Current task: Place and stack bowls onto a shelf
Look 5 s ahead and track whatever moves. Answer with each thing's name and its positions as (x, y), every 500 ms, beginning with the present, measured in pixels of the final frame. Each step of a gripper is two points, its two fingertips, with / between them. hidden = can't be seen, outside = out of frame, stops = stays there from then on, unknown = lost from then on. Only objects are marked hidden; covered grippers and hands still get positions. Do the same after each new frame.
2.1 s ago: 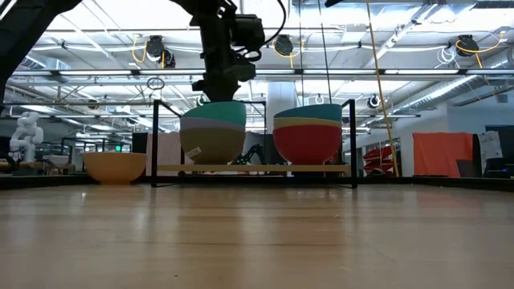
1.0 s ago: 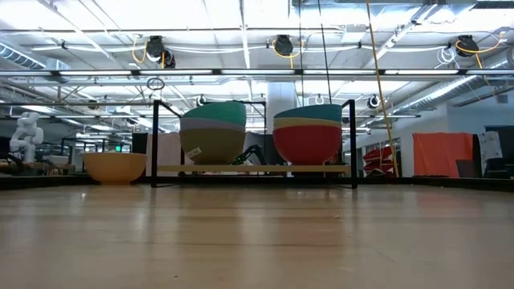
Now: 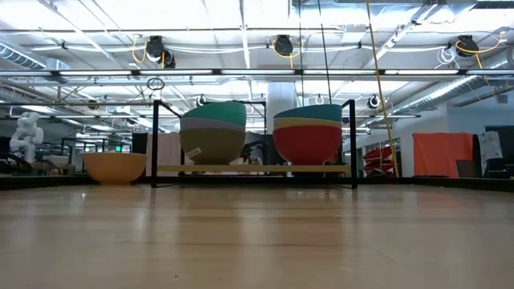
cream bowl: hidden hidden hidden hidden hidden hidden hidden (95, 31) (195, 46) (216, 70) (215, 92)
robot's left gripper: outside outside outside outside outside outside outside (127, 35)/(127, 34) (187, 48)/(187, 47) (208, 69)/(208, 68) (203, 89)/(203, 89)

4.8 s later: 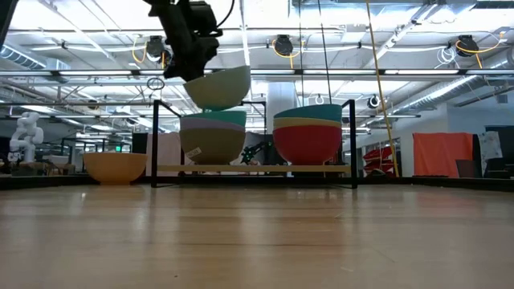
cream bowl: (218, 88) (210, 98) (212, 116) (213, 122) stops
robot's left gripper: (204, 86)/(204, 86) (196, 93)/(196, 93) (199, 106)/(202, 104) (188, 71)/(191, 69) (127, 73)/(132, 73) (113, 106)/(120, 106) (103, 121)/(111, 122) (102, 122)/(109, 123) (123, 124)/(129, 124) (109, 142)/(116, 142) (120, 142)/(128, 142)

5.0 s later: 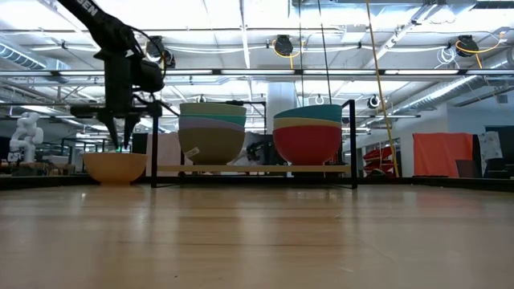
robot's left gripper: (120, 142)/(128, 142) (115, 142)/(121, 143) (116, 142)/(120, 142) (111, 141)/(115, 142) (106, 146)/(110, 147) (112, 143)/(114, 144) (111, 142)/(112, 143) (109, 143)/(110, 144) (109, 144)/(111, 145) (109, 150)/(111, 151) (113, 162)/(113, 162)

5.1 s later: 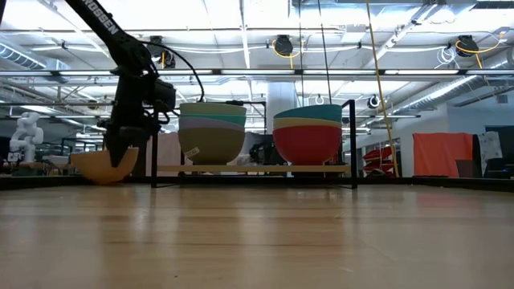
orange bowl: (105, 165) (121, 107) (149, 50) (170, 16) (189, 4) (210, 3) (220, 4) (220, 4) (215, 4) (220, 5) (225, 7)
robot's left gripper: (113, 160)/(114, 160) (131, 104)/(131, 104) (160, 31)/(160, 31) outside outside outside outside outside outside outside outside

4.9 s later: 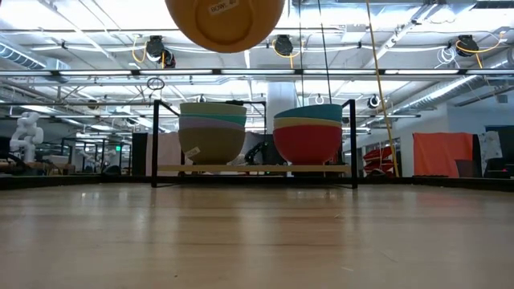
orange bowl: (225, 8) (223, 3) (224, 3) (224, 2) (223, 2) (224, 2) (232, 8) (260, 37) (287, 66) (309, 92) (309, 100)
robot's right gripper: outside outside outside outside outside outside outside outside (292, 47)/(292, 47) (323, 76)/(323, 76) (319, 78)/(318, 78)

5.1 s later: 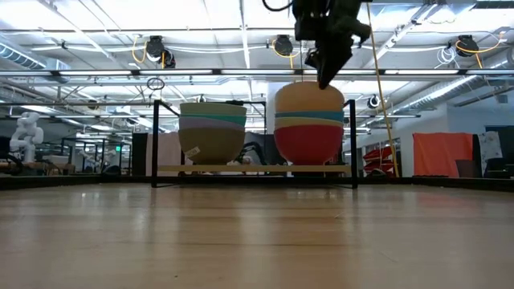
robot's right gripper: (321, 85)/(320, 86) (322, 103)/(318, 104) (321, 55)/(316, 56) outside outside outside outside outside outside outside outside/(417, 1)

